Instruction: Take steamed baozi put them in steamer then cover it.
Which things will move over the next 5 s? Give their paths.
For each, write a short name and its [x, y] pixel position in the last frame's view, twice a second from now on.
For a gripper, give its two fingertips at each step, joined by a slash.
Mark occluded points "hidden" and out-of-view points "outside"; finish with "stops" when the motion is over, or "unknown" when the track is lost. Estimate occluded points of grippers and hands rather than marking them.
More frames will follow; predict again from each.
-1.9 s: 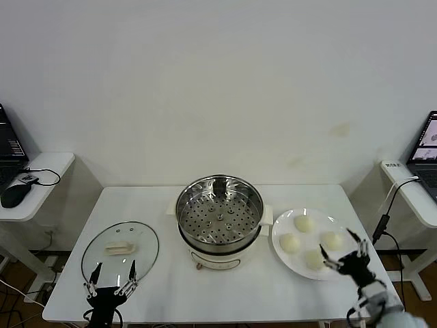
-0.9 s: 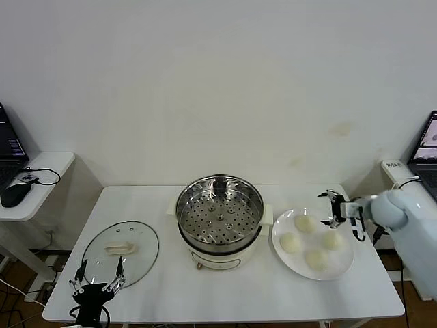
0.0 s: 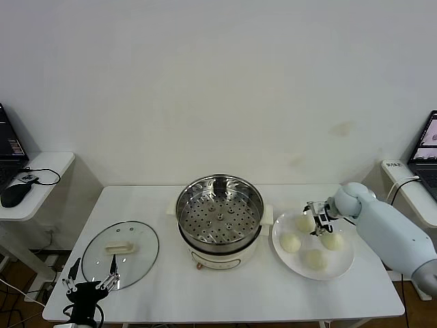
white baozi: [305, 223] [304, 214] [303, 204] [295, 196] [260, 193] [225, 190] [218, 192] [218, 195] stops
robot's left gripper: [80, 259]/[114, 255] [78, 258]/[112, 255] [80, 258]/[114, 254] [81, 256]/[115, 252] [76, 253]/[111, 249] [76, 254]/[111, 250] [77, 255]/[111, 251] [76, 254]/[110, 250] [77, 248]/[112, 245] stops
robot's right gripper: [305, 213]/[310, 234] [304, 215]/[308, 232] [307, 207]/[312, 223] [285, 167]/[290, 186] [230, 161]/[240, 178] [211, 185]/[226, 197] [211, 192]/[227, 201] [209, 183]/[229, 197] [249, 171]/[261, 195] [302, 203]/[311, 229] [311, 225]/[320, 250]

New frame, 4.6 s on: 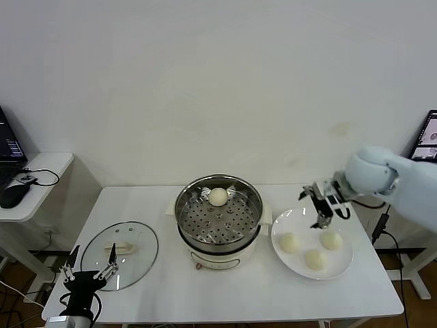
white baozi: [290, 243] [290, 243] [290, 243] [290, 243] [290, 243] [293, 217] [277, 192] [233, 195] [205, 202] [201, 206] [197, 211]
robot's left gripper: [79, 247]/[114, 245] [75, 249]/[110, 246] [73, 250]/[107, 247] [72, 251]/[107, 248] [72, 250]/[107, 247] [76, 247]/[110, 244] [76, 243]/[111, 240] [72, 242]/[107, 239] stops
robot's right gripper: [307, 209]/[316, 235] [310, 228]/[318, 253] [298, 233]/[305, 257] [289, 234]/[295, 256] [291, 235]/[296, 252] [300, 211]/[304, 229] [268, 180]/[271, 199] [221, 187]/[224, 205] [201, 200]/[202, 217] [199, 196]/[201, 220] [238, 184]/[245, 208]

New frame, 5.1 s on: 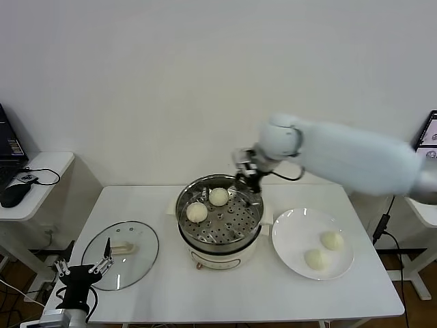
white baozi: [315, 259] [315, 259] [315, 259] [315, 259] [315, 259] [316, 258] [313, 244] [287, 204] [252, 190] [221, 214] [220, 225]
robot's right gripper: [252, 186]/[260, 211] [306, 210]/[318, 236] [320, 237]/[332, 263] [320, 247]/[330, 273] [315, 249]/[323, 271] [315, 250]/[320, 268] [317, 239]/[322, 255] [295, 183]/[299, 201] [239, 183]/[247, 200] [214, 212]/[228, 225] [213, 222]/[229, 232]

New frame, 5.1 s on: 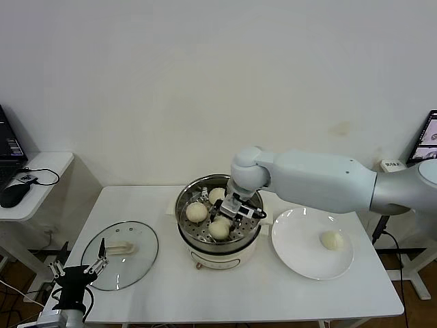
white baozi: [332, 240] [332, 240] [332, 240] [332, 240] [332, 240] [332, 240] [332, 240] [331, 238] [316, 214] [274, 183] [239, 195]
robot's left gripper: [67, 243]/[102, 239] [66, 242]/[102, 239] [71, 238]/[106, 235] [76, 239]/[110, 237] [73, 241]/[108, 239] [70, 241]/[105, 239] [69, 243]/[104, 241] [69, 243]/[104, 240] [71, 241]/[106, 238] stops
robot's right gripper: [213, 224]/[229, 234] [214, 211]/[236, 227] [259, 184]/[274, 208] [316, 201]/[326, 226] [337, 220]/[345, 244] [332, 226]/[339, 250] [329, 231]/[335, 251] [330, 230]/[334, 246] [319, 201]/[322, 218] [271, 175]/[273, 194] [241, 189]/[242, 207]

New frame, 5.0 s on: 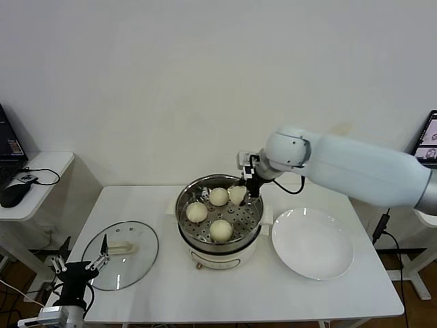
white baozi: [239, 195] [237, 207] [238, 210] stops
robot's left gripper: [70, 238]/[105, 235] [69, 239]/[104, 236] [67, 238]/[103, 235] [65, 237]/[100, 234] [73, 239]/[107, 237] [64, 241]/[99, 243] [80, 248]/[97, 262] [92, 246]/[100, 262] [103, 237]/[110, 252] [112, 227]/[117, 243] [113, 224]/[118, 239]
robot's right gripper: [241, 189]/[242, 207] [239, 200]/[239, 217] [241, 196]/[240, 219] [246, 181]/[241, 206] [258, 155]/[240, 177] [314, 192]/[288, 200] [354, 226]/[325, 227] [364, 243]/[334, 243] [370, 252]/[339, 251] [376, 256]/[345, 255] [375, 257]/[344, 255]

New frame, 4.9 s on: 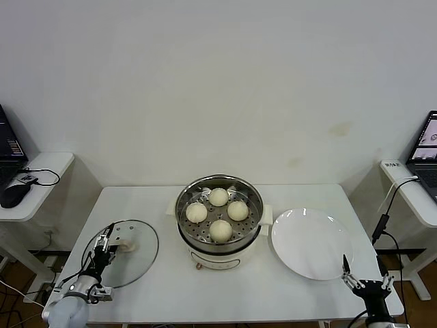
glass lid with cream handle: [120, 254] [120, 254] [116, 254] [100, 242] [108, 226] [142, 214] [175, 208] [204, 206] [221, 210] stops
robot's left gripper: [112, 224]/[118, 239] [115, 227]/[118, 235] [114, 230]/[114, 232] [98, 221]/[99, 223] [95, 199]/[96, 201] [132, 188]/[133, 190] [167, 176]/[167, 178] [198, 174]/[198, 176] [218, 181]/[218, 183] stops
robot's right gripper: [376, 257]/[345, 255] [374, 257]/[343, 255] [372, 258]/[341, 256] [362, 257]/[332, 257] [347, 255]/[318, 258] [338, 253]/[310, 257] [328, 254]/[301, 259] [325, 257]/[298, 262] [324, 258]/[297, 263] stops

